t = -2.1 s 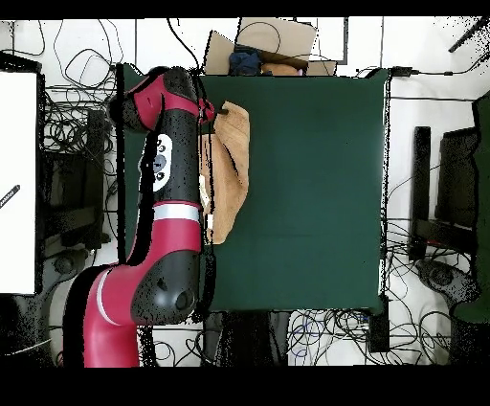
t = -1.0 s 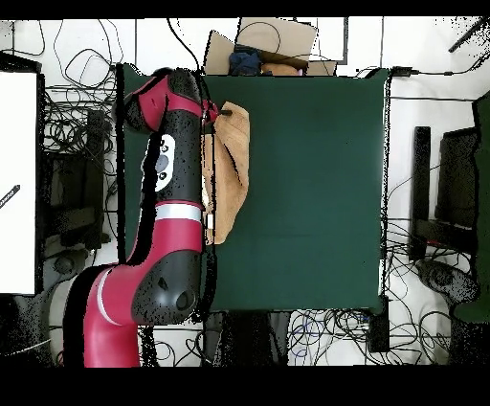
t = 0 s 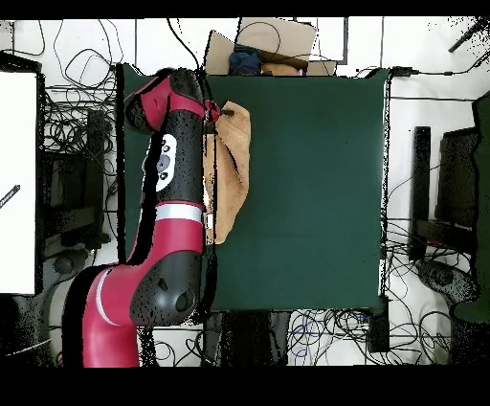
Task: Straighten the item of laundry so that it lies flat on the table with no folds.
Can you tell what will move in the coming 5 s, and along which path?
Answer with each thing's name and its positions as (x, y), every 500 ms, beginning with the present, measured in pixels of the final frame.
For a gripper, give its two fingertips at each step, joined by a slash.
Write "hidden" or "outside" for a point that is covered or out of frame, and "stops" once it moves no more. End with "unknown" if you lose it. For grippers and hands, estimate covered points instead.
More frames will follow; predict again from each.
gripper: (220, 118)/(230, 112) (222, 115)/(232, 108) (221, 112)/(231, 106) (226, 107)/(226, 107) (228, 109)/(228, 109) (229, 110)/(229, 110) (235, 108)/(235, 108) (250, 103)/(250, 103) (265, 107)/(265, 107) (274, 110)/(274, 110) (276, 110)/(276, 110)

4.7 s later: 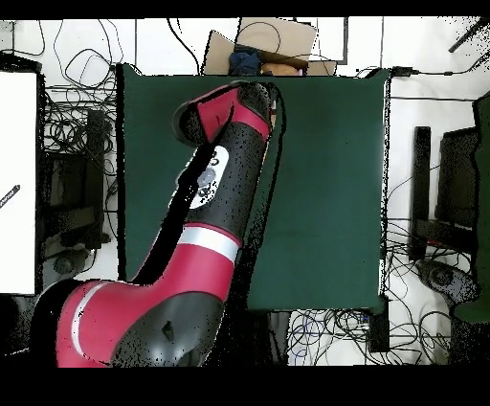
gripper: (276, 110)/(276, 110) (272, 110)/(272, 110) (269, 109)/(269, 109) (272, 113)/(272, 113) (277, 118)/(277, 118) (284, 121)/(284, 121) (284, 125)/(284, 125) (283, 126)/(283, 126) (286, 129)/(286, 129) (294, 136)/(294, 136) (295, 137)/(295, 137)

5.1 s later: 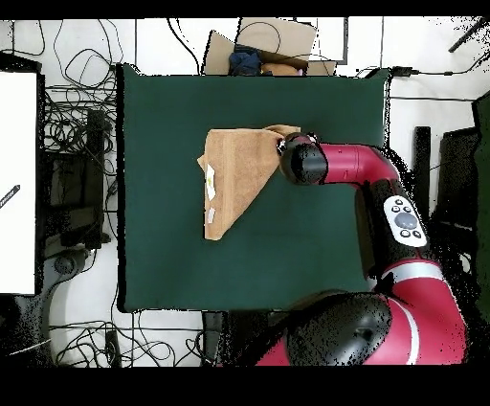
gripper: (294, 136)/(294, 136) (293, 133)/(293, 133) (291, 135)/(291, 135) (290, 136)/(290, 136) (289, 137)/(289, 137) (290, 138)/(290, 138) (294, 141)/(294, 141) (300, 143)/(300, 143) stops

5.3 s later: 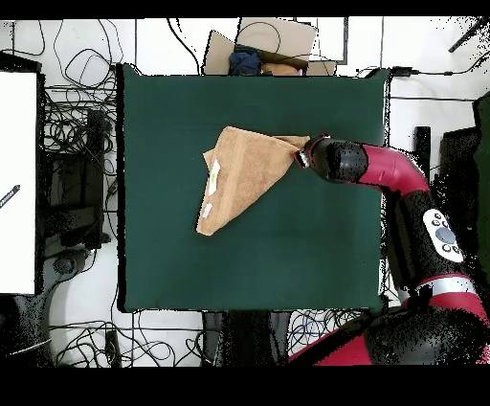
gripper: (305, 146)/(305, 146) (308, 145)/(308, 145) (308, 146)/(308, 146) (309, 145)/(309, 145) (310, 144)/(310, 144) (306, 146)/(317, 138) (306, 146)/(317, 138) (305, 145)/(317, 137) (289, 128)/(300, 118) (273, 104)/(285, 93) (271, 93)/(282, 82)

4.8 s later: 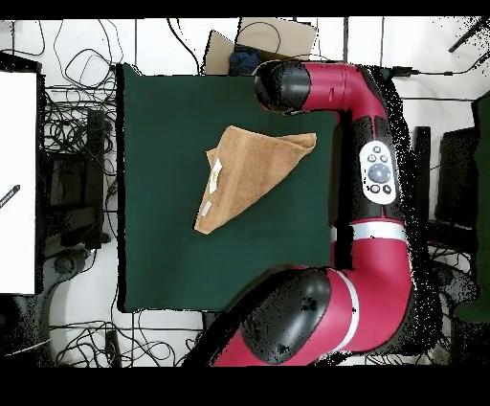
gripper: (272, 94)/(284, 82) (256, 97)/(268, 86) (220, 106)/(230, 96) (197, 121)/(207, 111) (202, 130)/(212, 121) (218, 130)/(228, 120) (226, 122)/(236, 111) (233, 114)/(243, 103) (241, 114)/(251, 103) (241, 125)/(251, 115) (240, 138)/(250, 128)

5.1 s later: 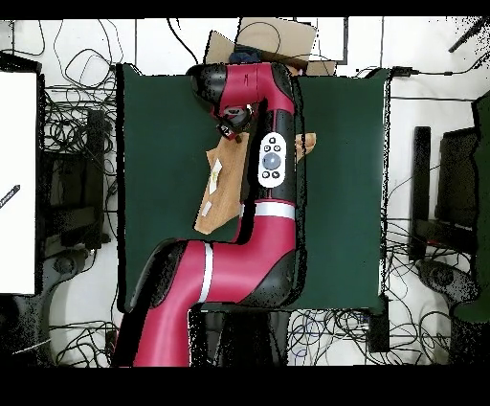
gripper: (240, 139)/(250, 129) (238, 138)/(248, 129) (234, 137)/(245, 128) (227, 139)/(238, 130) (224, 138)/(235, 130) (224, 139)/(235, 130) (225, 134)/(235, 124) (224, 129)/(234, 120) (222, 129)/(232, 120) (218, 132)/(229, 123) (215, 138)/(226, 129)

